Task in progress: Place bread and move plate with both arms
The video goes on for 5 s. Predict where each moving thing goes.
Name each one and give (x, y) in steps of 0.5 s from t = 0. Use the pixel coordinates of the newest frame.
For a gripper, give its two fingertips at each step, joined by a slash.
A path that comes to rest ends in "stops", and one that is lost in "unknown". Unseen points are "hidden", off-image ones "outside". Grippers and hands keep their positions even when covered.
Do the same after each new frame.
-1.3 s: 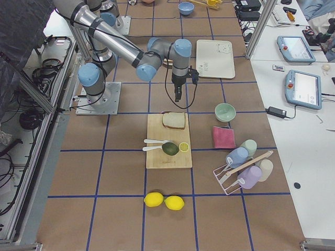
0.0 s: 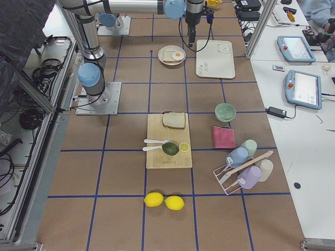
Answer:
white bread slice: (174, 120) (174, 120) (174, 120) (174, 120) (174, 120) (173, 120) (173, 120) (172, 118) (174, 110) (175, 103) (174, 80)
robot's right gripper: (189, 36)/(190, 47) (188, 40)/(188, 51) (184, 53)/(185, 64) (184, 84)/(183, 95) (176, 103)/(175, 112) (173, 110)/(173, 116) (169, 114)/(169, 115) (170, 112)/(170, 112) (172, 105)/(172, 105) (172, 92)/(172, 92) (171, 67)/(171, 67)

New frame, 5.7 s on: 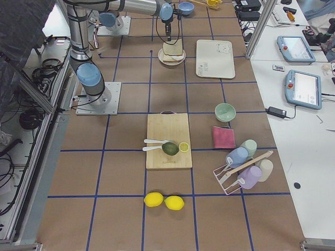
robot's left gripper: outside outside outside outside outside/(177, 2) (175, 14)/(176, 20) (174, 28)/(174, 34) (175, 36)/(175, 42) (174, 41)/(174, 45) (172, 44)/(172, 48) (172, 46)/(171, 48)
robot's right gripper: (170, 41)/(170, 41) (169, 42)/(169, 43) (169, 44)/(169, 45) (185, 34)/(185, 40) (194, 29)/(195, 39) (197, 30)/(198, 40) (197, 29)/(198, 39) (193, 25)/(194, 35) stops

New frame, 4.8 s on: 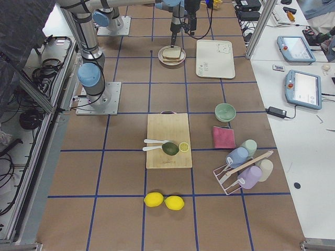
white bread slice: (172, 53) (172, 53) (175, 52) (183, 46) (194, 46) (207, 49) (213, 52) (215, 53) (216, 55) stops
round cream plate with food: (172, 55) (172, 55) (175, 54) (182, 48) (193, 48) (207, 51) (213, 53) (215, 55) (217, 57) stops
robot's left gripper: (172, 45)/(171, 48) (171, 47)/(171, 48) (173, 45)/(173, 45) (180, 37)/(180, 38) (193, 36)/(193, 36) (206, 40)/(206, 40) (211, 45)/(212, 45) (214, 45)/(215, 46) (214, 28)/(217, 32) (205, 12)/(208, 17) outside/(194, 2)

